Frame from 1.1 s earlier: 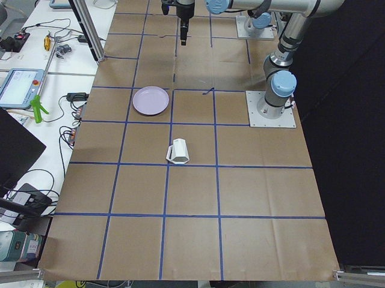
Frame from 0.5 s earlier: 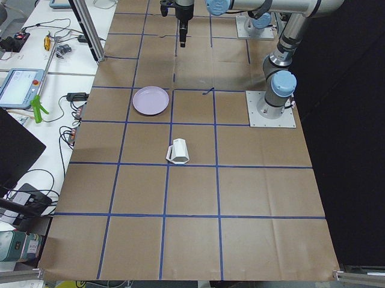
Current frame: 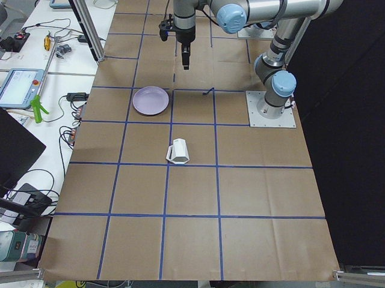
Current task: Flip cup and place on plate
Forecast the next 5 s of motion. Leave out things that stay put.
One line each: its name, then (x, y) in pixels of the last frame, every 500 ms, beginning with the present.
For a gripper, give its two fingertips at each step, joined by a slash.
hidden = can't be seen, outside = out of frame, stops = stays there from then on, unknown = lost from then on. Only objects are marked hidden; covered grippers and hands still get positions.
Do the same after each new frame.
white faceted cup: (178, 152) (178, 152) (178, 152) (178, 152) (178, 152) (174, 140) (169, 126) (163, 113) (158, 104) (153, 95) (152, 95)
black robot gripper: (186, 69)/(186, 65) (186, 115)/(186, 110) (183, 151)/(183, 146) (182, 151)/(182, 151) (182, 145)/(182, 152) (179, 134)/(179, 139) (174, 121)/(174, 124) (168, 109)/(169, 110) (162, 99)/(163, 99) (156, 89)/(157, 87) (155, 89)/(156, 86)

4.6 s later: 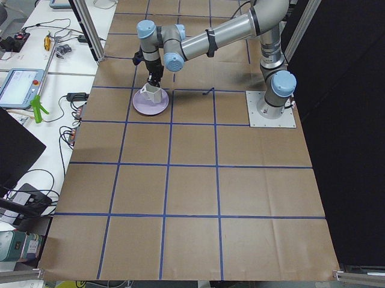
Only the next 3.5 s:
black robot gripper: (155, 88)/(156, 85) (155, 89)/(156, 86) (155, 90)/(156, 87) (155, 79)/(157, 75) (155, 66)/(157, 62) (156, 54)/(158, 49) (167, 52)/(168, 47) (177, 50)/(178, 46)

